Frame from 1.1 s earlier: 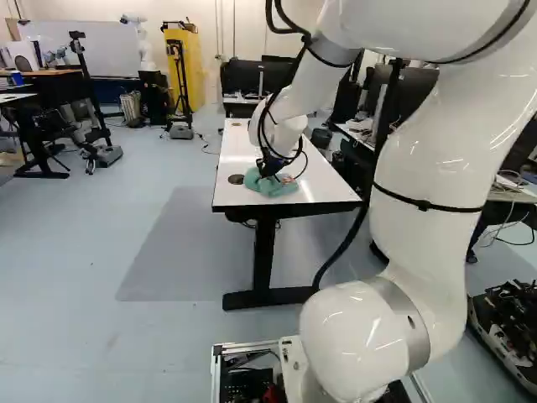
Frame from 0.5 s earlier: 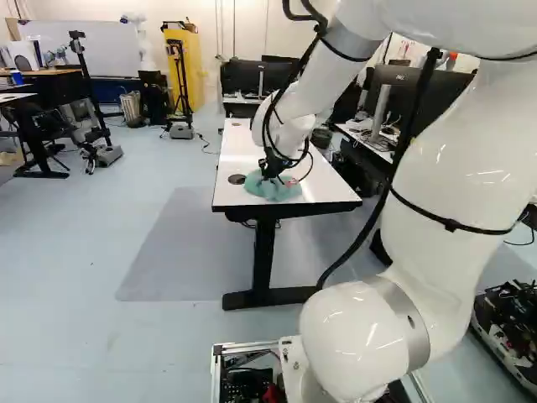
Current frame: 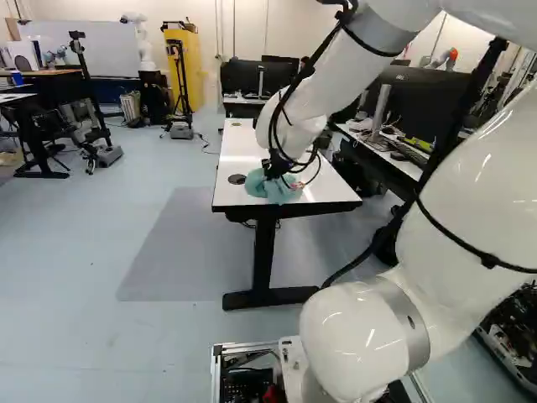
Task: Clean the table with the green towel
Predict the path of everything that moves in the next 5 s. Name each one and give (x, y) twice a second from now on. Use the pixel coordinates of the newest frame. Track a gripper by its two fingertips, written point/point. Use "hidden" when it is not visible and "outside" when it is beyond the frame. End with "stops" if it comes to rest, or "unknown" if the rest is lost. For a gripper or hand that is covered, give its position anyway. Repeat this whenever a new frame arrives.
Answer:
green towel: (274, 186) (273, 187) (276, 185) (284, 180) (294, 176) (306, 177) (316, 178) (322, 181) (326, 184) stops
robot's right gripper: (268, 180)/(270, 180) (270, 182)/(272, 182) (276, 180)/(278, 180) (290, 171)/(291, 171) (303, 163)/(305, 163) (315, 162)/(317, 162) (327, 161)/(329, 162) (320, 159)/(346, 163) (311, 153)/(353, 158) (299, 149)/(341, 153) (286, 150)/(328, 152)

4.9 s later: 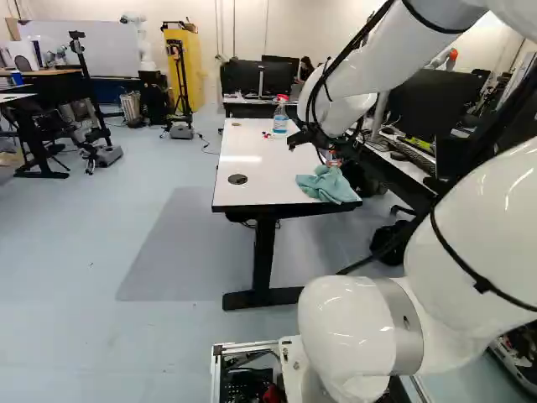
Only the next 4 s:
robot's right gripper: (289, 150)/(331, 153) (284, 150)/(326, 153) (283, 153)/(325, 155) (280, 159)/(322, 161) (277, 167)/(319, 168) (274, 175)/(316, 175) (272, 181)/(316, 181) (272, 184)/(315, 183) unknown

